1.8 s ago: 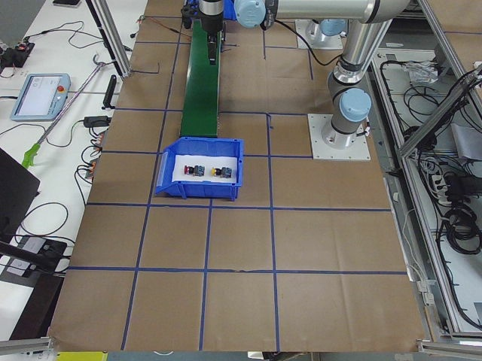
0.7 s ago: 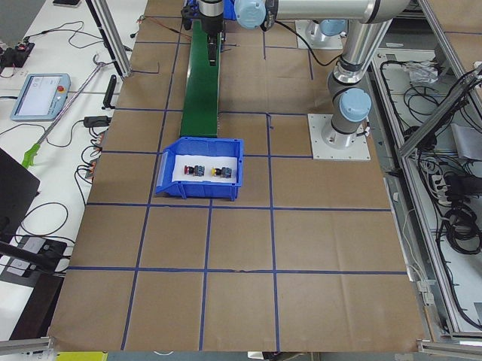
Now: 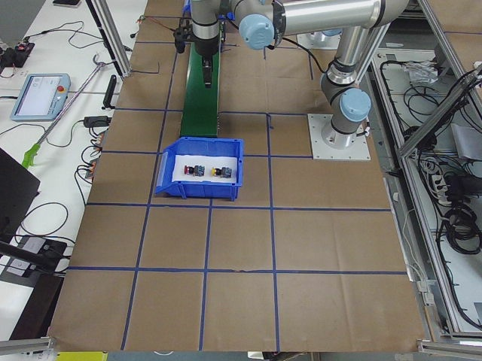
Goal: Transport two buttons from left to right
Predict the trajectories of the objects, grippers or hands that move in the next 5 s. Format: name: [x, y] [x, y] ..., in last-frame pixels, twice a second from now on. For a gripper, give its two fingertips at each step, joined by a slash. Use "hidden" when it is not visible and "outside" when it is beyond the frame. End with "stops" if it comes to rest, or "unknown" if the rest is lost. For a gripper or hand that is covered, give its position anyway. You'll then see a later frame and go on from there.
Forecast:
yellow push button: [221, 172] [221, 172] [221, 172] [221, 172] [221, 172] [221, 172] [220, 172] [217, 170] [209, 148] [201, 125] [193, 103]
robot's left gripper: [208, 88]/[208, 71] [215, 132]/[215, 111] [220, 157]/[221, 136] [219, 168]/[222, 149] [217, 177]/[221, 159] [218, 181]/[222, 162] [219, 179]/[221, 166] [215, 176]/[215, 168] [206, 165]/[207, 156] [194, 144]/[195, 135] [193, 110]/[192, 102]

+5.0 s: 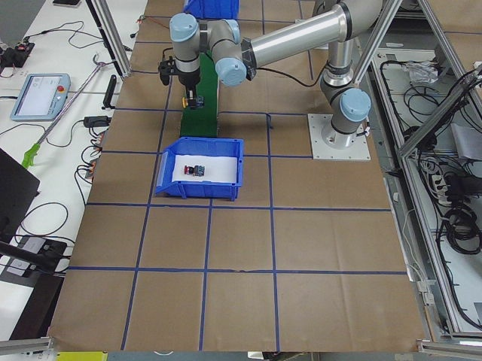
yellow push button: [193, 102] [195, 102] [196, 103] [198, 105] [198, 103] [198, 100] [199, 96] hidden hidden hidden [200, 80]
robot's left gripper: [193, 109]/[193, 101] [195, 106]/[194, 99] [197, 114]/[197, 107] [194, 113]/[194, 102] [192, 102]/[192, 87] [190, 90]/[191, 75] [186, 114]/[189, 97] [190, 144]/[194, 125] [184, 157]/[188, 137] [181, 167]/[184, 148] [190, 179]/[192, 160]

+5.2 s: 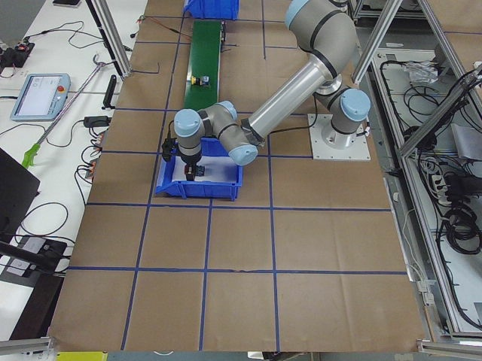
red push button: [194, 171] [193, 170] [192, 170] [190, 160] [188, 140] [186, 121] [190, 116] [193, 112] [197, 110] stops
robot's left gripper: [192, 180]/[194, 161] [193, 180]/[195, 163] [192, 176]/[194, 167] [187, 169]/[188, 161] [190, 151]/[191, 142] [185, 127]/[186, 119] [188, 100]/[188, 92] [194, 106]/[194, 99] [196, 116]/[196, 109] [196, 118]/[196, 110] [191, 113]/[191, 97]
robot's right gripper: outside outside outside outside outside outside outside outside outside [229, 1]/outside [219, 7]/outside

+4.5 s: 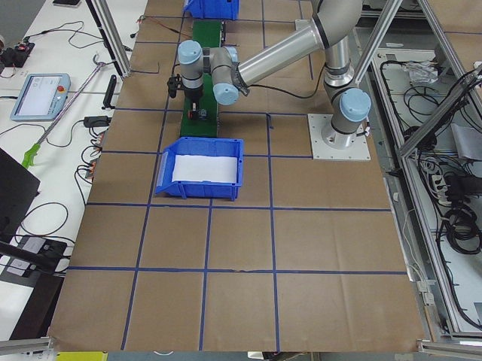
red push button: [197, 114] [198, 110] [198, 107] [198, 103] [198, 100] [199, 96] [199, 93] [199, 89] [200, 86] [200, 83] [201, 79]
robot's left gripper: [196, 118]/[196, 110] [191, 114]/[191, 98] [193, 92]/[194, 76] [203, 73]/[204, 58] [207, 72]/[207, 56] stops
robot's right gripper: [229, 1]/outside [220, 6]/outside [207, 16]/[209, 6] [200, 23]/[201, 14] [204, 32]/[205, 24] [205, 37]/[207, 29] [206, 41]/[207, 33] [204, 36]/[205, 31] outside outside outside

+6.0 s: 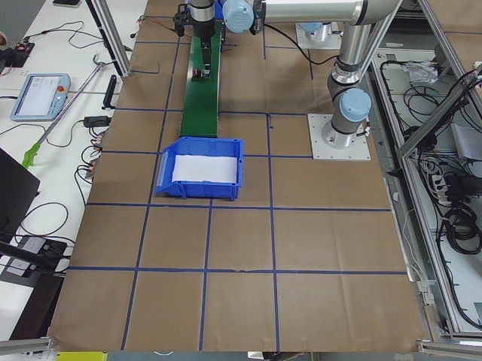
red push button: [201, 73] [201, 70] [202, 66] [202, 63] [203, 60] [203, 57] [203, 54] [203, 51] [203, 48] [203, 45] [204, 43]
robot's right gripper: [225, 4]/[224, 1] [225, 5]/outside outside outside outside outside outside outside [211, 5]/outside [207, 15]/[210, 5] [205, 23]/[208, 13]

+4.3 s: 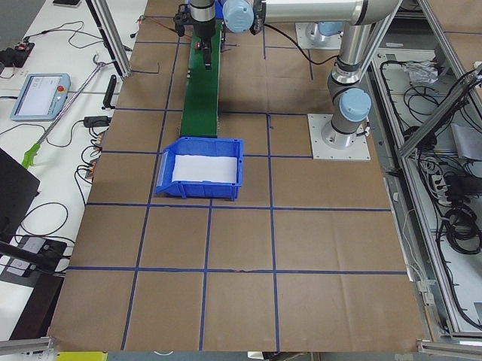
robot's right gripper: [208, 12]/[211, 1] [206, 20]/[208, 11] [205, 26]/[207, 18] [204, 31]/[206, 23] [204, 36]/[207, 28] [206, 36]/[207, 31] [203, 22]/[204, 17] outside outside outside outside

